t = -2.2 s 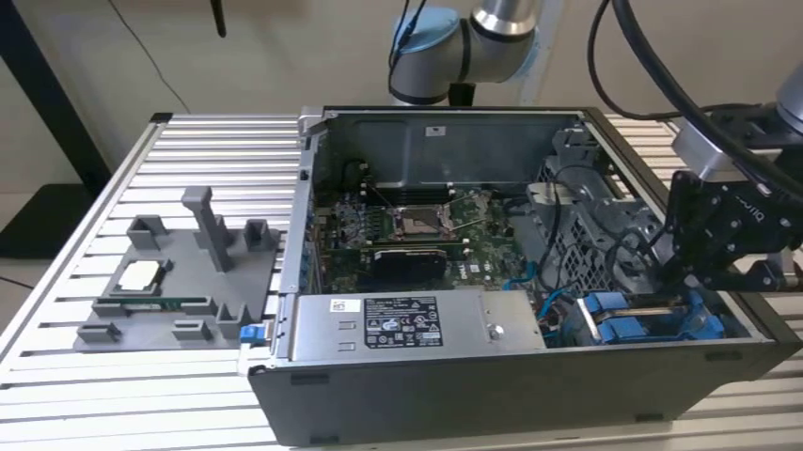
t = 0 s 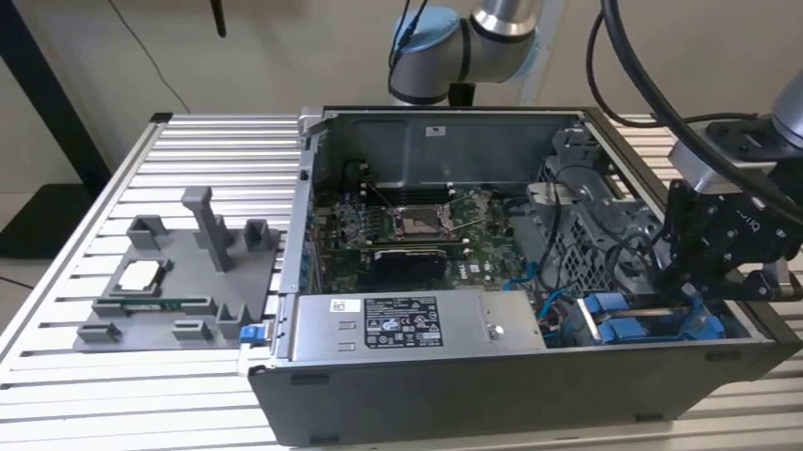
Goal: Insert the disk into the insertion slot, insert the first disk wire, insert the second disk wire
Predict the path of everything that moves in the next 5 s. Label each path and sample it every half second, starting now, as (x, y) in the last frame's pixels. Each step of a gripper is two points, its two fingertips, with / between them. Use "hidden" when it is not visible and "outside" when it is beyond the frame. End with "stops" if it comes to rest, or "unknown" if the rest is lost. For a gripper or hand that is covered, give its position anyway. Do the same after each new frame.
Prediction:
gripper: (667, 289)/(672, 298) (665, 293)/(670, 301) (664, 293)/(670, 301) (662, 289)/(672, 304) (670, 278)/(681, 294) (682, 263)/(694, 278) (693, 249)/(705, 264) (696, 244)/(709, 259) stops

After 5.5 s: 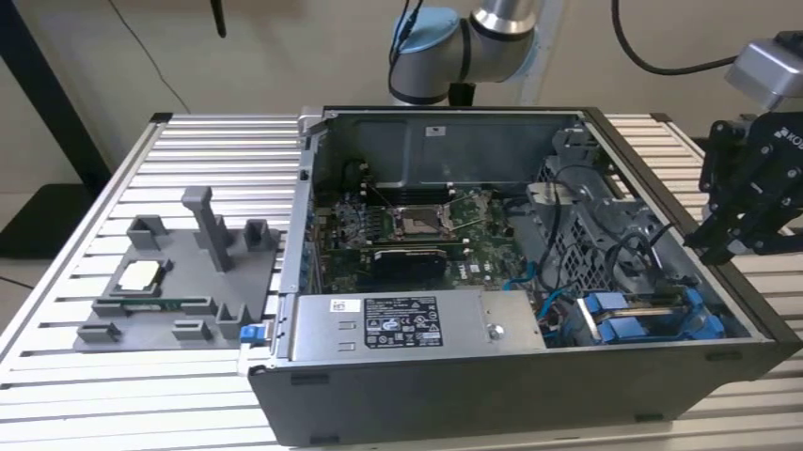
gripper: (701, 245)/(713, 260) (701, 244)/(713, 260) (705, 244)/(718, 259) (701, 236)/(713, 252) (700, 232)/(711, 247) stops

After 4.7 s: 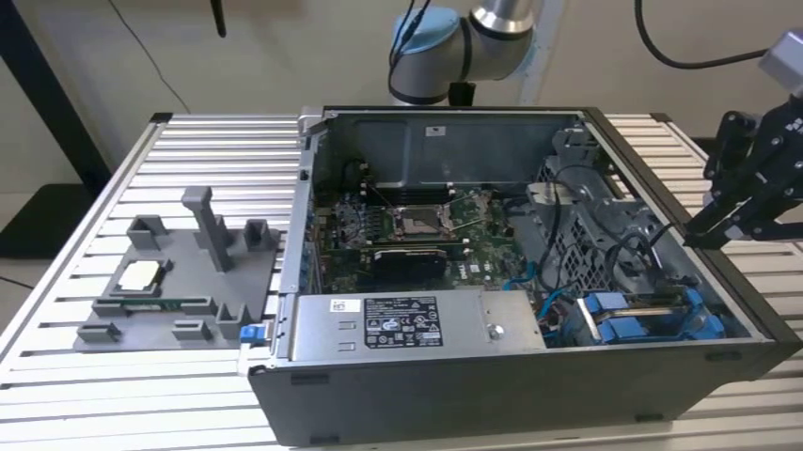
black disk cable: (642, 249) (642, 249) (642, 249) (642, 249) (641, 248) (640, 247) (638, 246) (632, 245) (624, 242) (617, 241) (612, 241)
gripper: (697, 230)/(707, 245) (697, 230)/(708, 245) (695, 229)/(705, 244) (692, 224)/(701, 239) (693, 225)/(703, 240) (691, 228)/(699, 241) (692, 232)/(696, 239) (689, 233)/(692, 239) (676, 233)/(679, 238) (662, 232)/(665, 238) (647, 235)/(650, 240)

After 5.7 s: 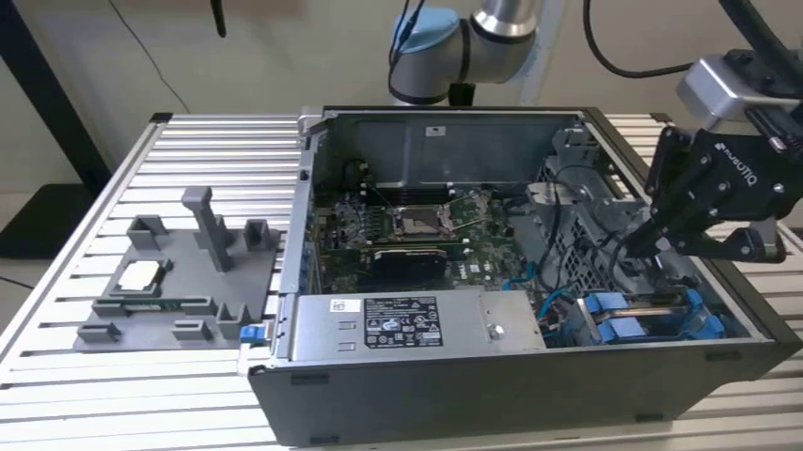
black disk cable: (606, 243) (605, 244) (605, 245) (606, 248) (607, 252) (609, 253) (611, 255) (613, 256) stops
gripper: (639, 244)/(642, 250) (637, 249)/(640, 254) (637, 249)/(640, 255) (639, 255)/(642, 261) (641, 263)/(644, 269) (640, 266)/(644, 272) (645, 270)/(649, 276) (647, 274)/(651, 280) stops

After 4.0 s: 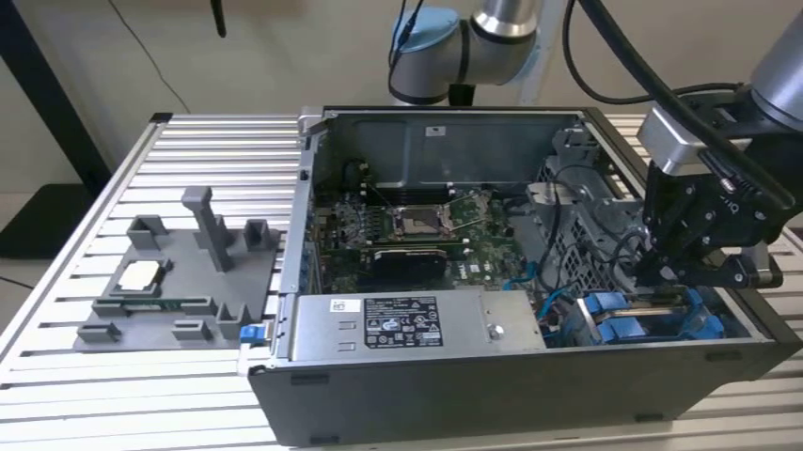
gripper: (647, 275)/(651, 280) (647, 275)/(651, 281) (647, 277)/(650, 282) (648, 280)/(651, 286) (652, 282)/(655, 288) (652, 284)/(656, 290) (652, 285)/(656, 290) (653, 286)/(656, 291) (651, 289)/(654, 295) (649, 285)/(656, 298) (654, 278)/(662, 291)

